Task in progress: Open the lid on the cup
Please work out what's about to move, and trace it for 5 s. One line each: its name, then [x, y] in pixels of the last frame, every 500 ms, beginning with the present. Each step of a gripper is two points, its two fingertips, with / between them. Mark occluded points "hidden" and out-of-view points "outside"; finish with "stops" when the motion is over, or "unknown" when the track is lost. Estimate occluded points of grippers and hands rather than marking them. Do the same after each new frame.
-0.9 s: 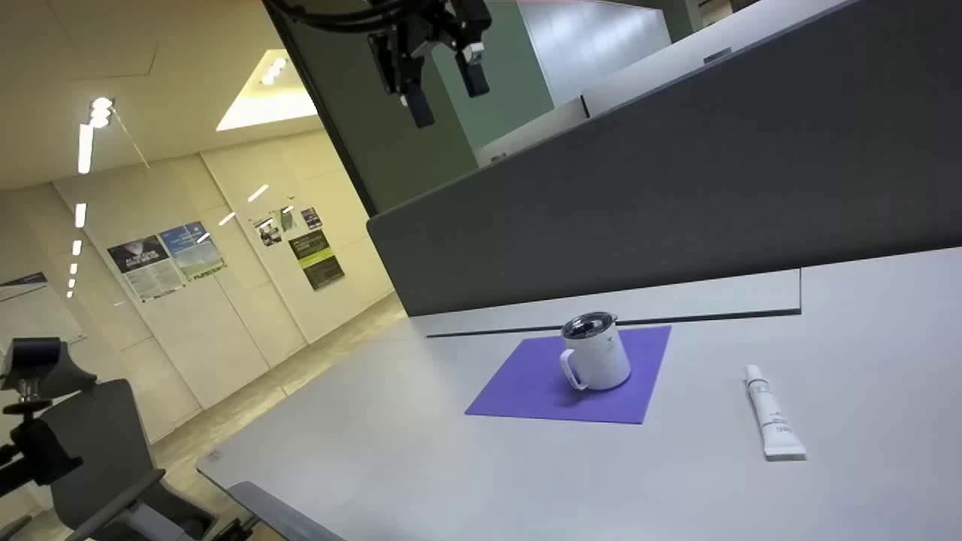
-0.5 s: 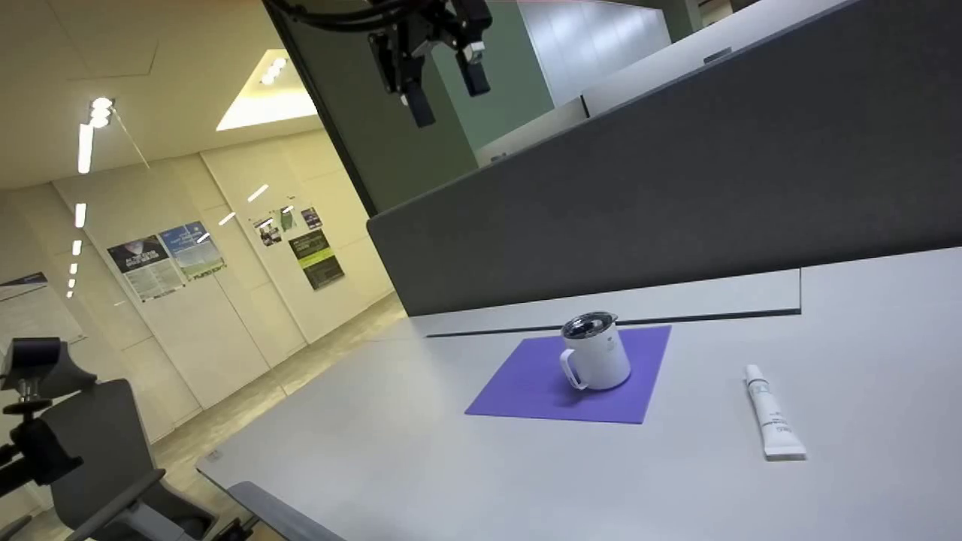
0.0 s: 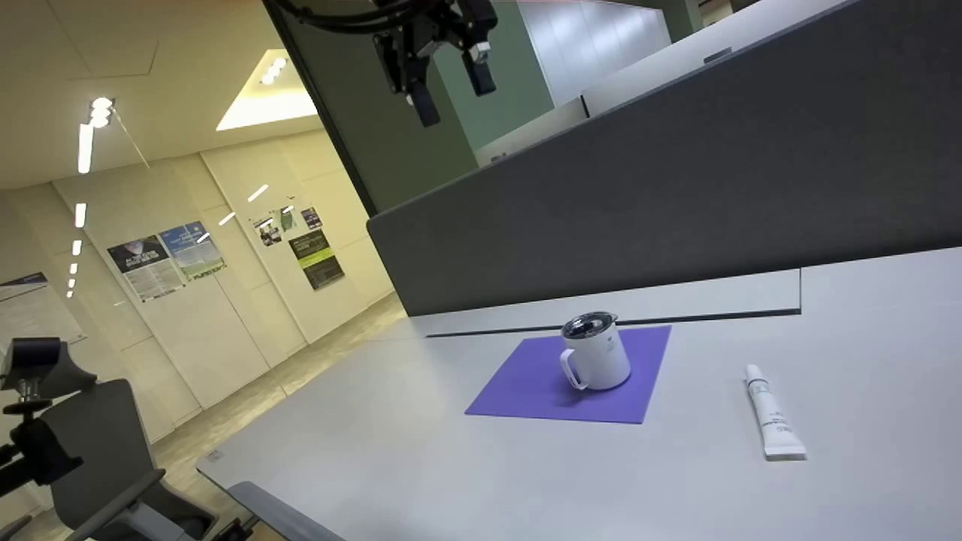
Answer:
gripper: [487, 91]/[437, 122] [562, 162]/[516, 177] [590, 250]/[573, 254] [595, 276]/[595, 276] [595, 277]/[595, 277] [613, 286]/[613, 286] [604, 308]/[604, 309] [598, 314]/[598, 314] [591, 318]/[591, 318] [587, 323]/[586, 323] [580, 325]/[580, 325]

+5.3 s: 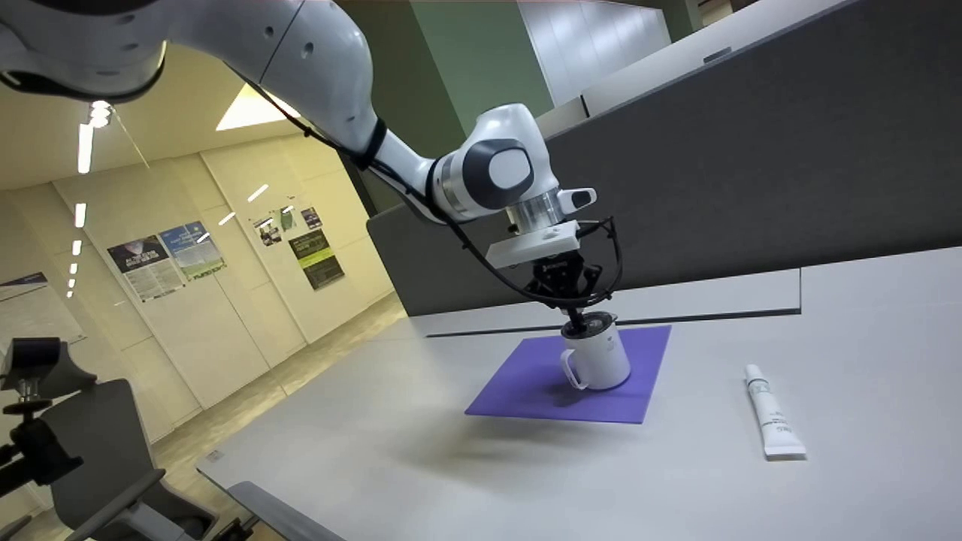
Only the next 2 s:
gripper: [581, 325]/[581, 325] [585, 285]/[585, 285] [562, 247]/[561, 247] [560, 248]/[551, 251] [575, 236]/[538, 247]

